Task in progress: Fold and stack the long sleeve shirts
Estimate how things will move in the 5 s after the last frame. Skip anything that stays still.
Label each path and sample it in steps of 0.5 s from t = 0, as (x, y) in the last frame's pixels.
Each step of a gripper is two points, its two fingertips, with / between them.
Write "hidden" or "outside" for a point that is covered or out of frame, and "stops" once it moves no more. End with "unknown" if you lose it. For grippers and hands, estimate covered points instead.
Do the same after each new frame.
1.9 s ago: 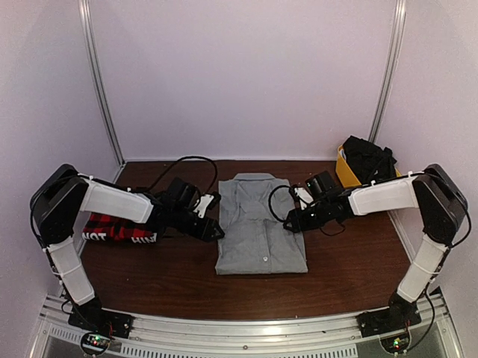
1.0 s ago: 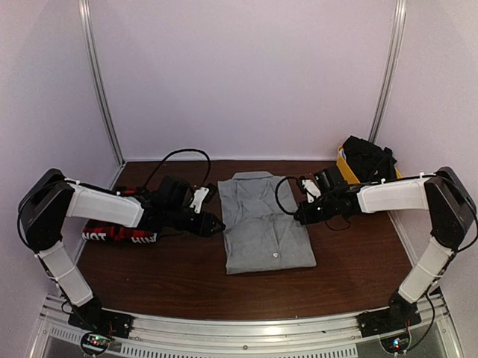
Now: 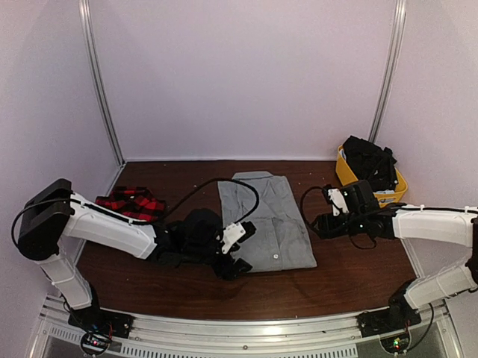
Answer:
gray button-up shirt: (265, 225) (265, 225) (265, 225) (265, 225) (263, 230) (258, 245) (252, 255) (247, 264) (248, 275) (249, 267) (250, 259)
robot's left gripper: (238, 248)/(250, 267) (230, 250)/(241, 274) (240, 256)/(245, 270) (239, 263)/(245, 280) (242, 275)/(242, 275) (230, 298)/(231, 298) (226, 308)/(226, 308) (222, 314)/(222, 314) (213, 321)/(213, 321) (212, 271)/(212, 271) (212, 235)/(212, 235)
robot's right gripper: (311, 227)/(327, 223) (311, 230)/(327, 227) (312, 234)/(328, 232) (313, 231)/(328, 228) (311, 238)/(323, 235) (302, 266)/(313, 256) (285, 314)/(298, 294) (278, 319)/(288, 302) (279, 330)/(279, 330) (277, 275)/(278, 275) (282, 232)/(286, 230)

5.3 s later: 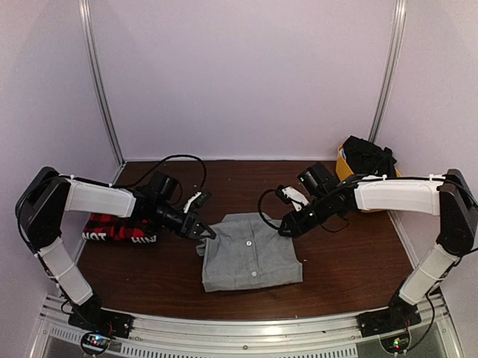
gray button-up shirt: (251, 254) (250, 252) (249, 250) (248, 250) (246, 260) (246, 276) (250, 281) (254, 275) (255, 270) stops
robot's left gripper: (214, 237)/(214, 237) (215, 227)/(215, 227) (218, 240)/(218, 240) (218, 242)/(217, 243) (206, 260)/(206, 261) (195, 286)/(194, 287) (211, 256)/(211, 256) (214, 244)/(214, 244) (214, 243)/(216, 242) (201, 240)/(216, 240) (179, 197)/(200, 205)
robot's right gripper: (280, 232)/(290, 227) (280, 223)/(296, 208) (275, 231)/(290, 211) (268, 253)/(276, 236) (268, 274)/(268, 273) (268, 312)/(268, 311) (275, 273)/(276, 273) (276, 260)/(280, 259) (280, 254)/(285, 253) (289, 251)/(295, 250) (291, 236)/(307, 230)

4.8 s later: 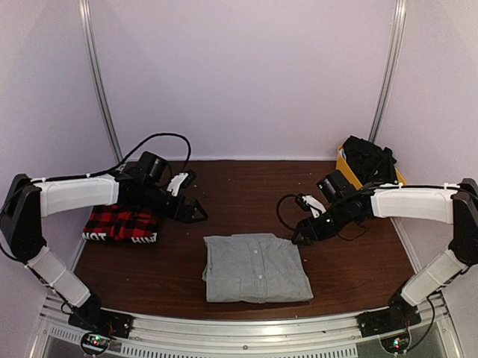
robot's left gripper: (189, 215)/(207, 219) (163, 182)/(188, 192) (173, 204)/(195, 216) (224, 258)/(237, 276) (216, 270)/(230, 290) (213, 248)/(229, 272) (229, 277)/(240, 309) (232, 290)/(239, 319) stops
robot's right gripper: (292, 241)/(307, 237) (291, 232)/(311, 225) (274, 260)/(293, 245) (267, 292)/(283, 276) (268, 296)/(285, 281) (268, 253)/(290, 239) (248, 236)/(265, 223) (247, 251)/(257, 239) (250, 242)/(261, 232) (255, 235)/(265, 228) (249, 247)/(255, 241)

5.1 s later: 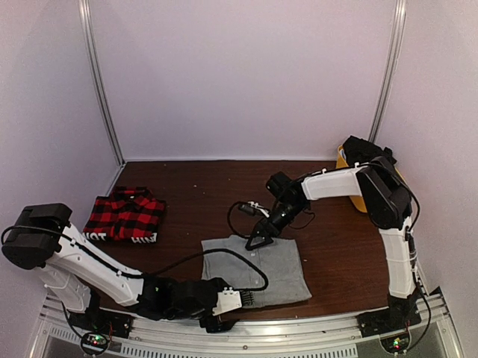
gray button-up shirt: (255, 273) (255, 287) (276, 255) (302, 228) (314, 225) (290, 239) (290, 239) (289, 240) (277, 246) (253, 250) (255, 248)
robot's left gripper: (231, 288)/(237, 319) (229, 284)/(236, 314) (218, 269)/(231, 302) (195, 225)/(220, 249) (180, 218)/(208, 237) (164, 214)/(194, 229) (174, 215)/(202, 229) (213, 231)/(238, 242) (215, 233)/(240, 238) (194, 239)/(220, 243) (196, 243)/(222, 246)
robot's right gripper: (248, 250)/(254, 245) (255, 269)/(256, 268) (277, 244)/(278, 244) (330, 181)/(332, 180) (301, 213)/(304, 211) (243, 255)/(261, 242) (274, 217)/(298, 211) (306, 222)/(326, 223) (291, 254)/(308, 257) (264, 246)/(286, 248) (288, 218)/(312, 217)

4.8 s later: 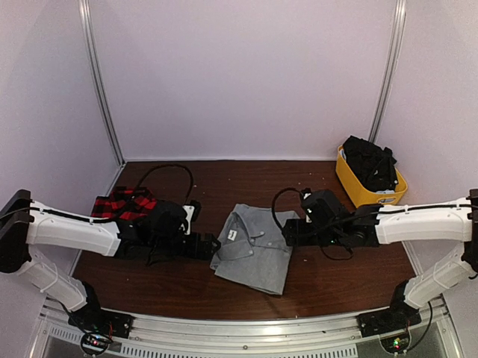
gray button-up shirt: (255, 248) (255, 248) (253, 251) (242, 266) (241, 268) (241, 268) (239, 262) (250, 259) (273, 259) stops
red and black plaid shirt: (125, 216) (125, 216) (125, 216) (125, 216) (125, 216) (125, 216) (125, 216) (127, 216) (133, 216) (171, 218) (181, 219)
robot's left gripper: (194, 241)/(220, 244) (199, 245)/(224, 248) (200, 254)/(223, 256) (193, 252)/(217, 254) (190, 250)/(214, 255) (184, 251)/(209, 259) (169, 234)/(195, 238) (136, 220)/(161, 218) (153, 224)/(176, 222) (210, 228)/(234, 229) (218, 235)/(241, 238)
robot's right gripper: (283, 231)/(307, 230) (273, 205)/(294, 202) (272, 225)/(289, 223) (269, 270)/(287, 268) (263, 242)/(281, 239) (252, 283)/(267, 275) (247, 264)/(264, 264) (265, 258)/(280, 263) (285, 259)/(302, 265) (307, 246)/(330, 252) (307, 249)/(329, 253)

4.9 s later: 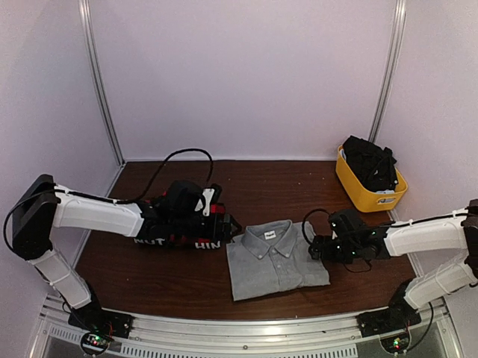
gray button-up shirt: (276, 260) (272, 261) (269, 264) (269, 265) (266, 239) (226, 207) (183, 206) (180, 217) stops
robot's left gripper: (218, 227)/(241, 230) (212, 266)/(231, 267) (227, 267)/(237, 267) (234, 267)/(235, 267) (239, 237)/(239, 237) (189, 197)/(190, 197) (145, 197)/(146, 197) (140, 219)/(146, 217) (122, 195)/(140, 189) (111, 168)/(132, 164) (97, 154)/(121, 154)
robot's right gripper: (309, 250)/(331, 254) (300, 251)/(313, 253) (293, 258)/(304, 261) (297, 264)/(299, 265) (296, 241)/(297, 241) (266, 204)/(268, 204) (215, 200)/(216, 201) (211, 217)/(217, 218) (253, 190)/(269, 194) (309, 172)/(334, 174) (344, 152)/(374, 153)

